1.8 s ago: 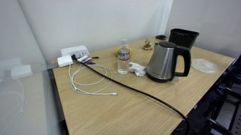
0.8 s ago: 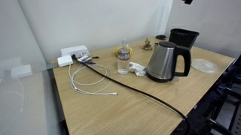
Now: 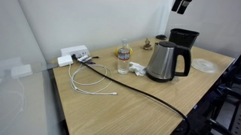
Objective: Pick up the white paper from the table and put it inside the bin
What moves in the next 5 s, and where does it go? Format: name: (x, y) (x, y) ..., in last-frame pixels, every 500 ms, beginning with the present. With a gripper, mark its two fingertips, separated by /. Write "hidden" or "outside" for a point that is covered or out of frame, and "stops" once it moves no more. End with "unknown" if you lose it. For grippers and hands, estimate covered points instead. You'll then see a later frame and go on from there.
gripper: (173, 11)/(179, 14) (160, 13)/(165, 18) (143, 32)/(145, 40) (137, 47)/(138, 56) (137, 55)/(139, 64) (138, 56)/(140, 66) (135, 55)/(137, 65) (132, 46)/(136, 57) (131, 44)/(138, 56) (135, 47)/(142, 60) (134, 50)/(140, 65)

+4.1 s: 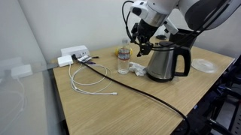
crumpled white paper: (137, 69) (137, 69) (137, 69) (137, 69) (138, 68) (139, 67) (141, 64) (142, 60) (143, 50) (148, 34) (157, 21)
gripper: (132, 43)/(138, 55) (135, 48)/(143, 61) (134, 49)/(140, 64) (140, 56)/(144, 71) (136, 58)/(138, 73) (138, 57)/(138, 70) (136, 60)/(136, 66) (136, 61)/(136, 62) (137, 49)/(136, 49) (140, 29)/(140, 30) (152, 16)/(151, 16)

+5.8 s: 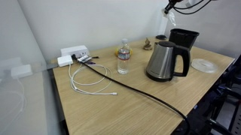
crumpled white paper: (169, 16) (175, 20) (180, 23) (183, 26) (181, 29) (181, 30) (182, 30) (182, 30) (183, 30) stops
gripper: (166, 12)/(166, 13) (168, 10)/(168, 10) (179, 18)/(179, 18) (180, 19)/(179, 19) (184, 15)/(177, 19) (185, 12)/(174, 19) (191, 18)/(179, 26) (192, 21)/(180, 28) (190, 24)/(178, 30) (188, 24)/(177, 31) (188, 21)/(176, 28)

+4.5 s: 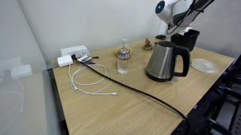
gripper: (188, 25)/(177, 31) (188, 21)/(177, 28) (186, 17)/(174, 24) (187, 17)/(174, 24) (191, 15)/(179, 20) (189, 15)/(184, 17) (189, 22)/(188, 22) (191, 22)/(191, 22) (191, 24)/(190, 25) (189, 26)/(189, 26) (189, 26)/(189, 26)

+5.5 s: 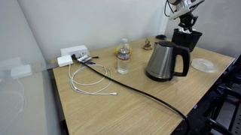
black plastic bin: (185, 41) (185, 41) (184, 40) (180, 39) (180, 39) (178, 39) (177, 38) stops
gripper: (192, 32)/(191, 32) (184, 34)/(184, 34) (181, 33)/(181, 33) (179, 39)/(179, 39) (178, 37)/(178, 37) (175, 37)/(175, 37) (172, 36)/(172, 36) stops

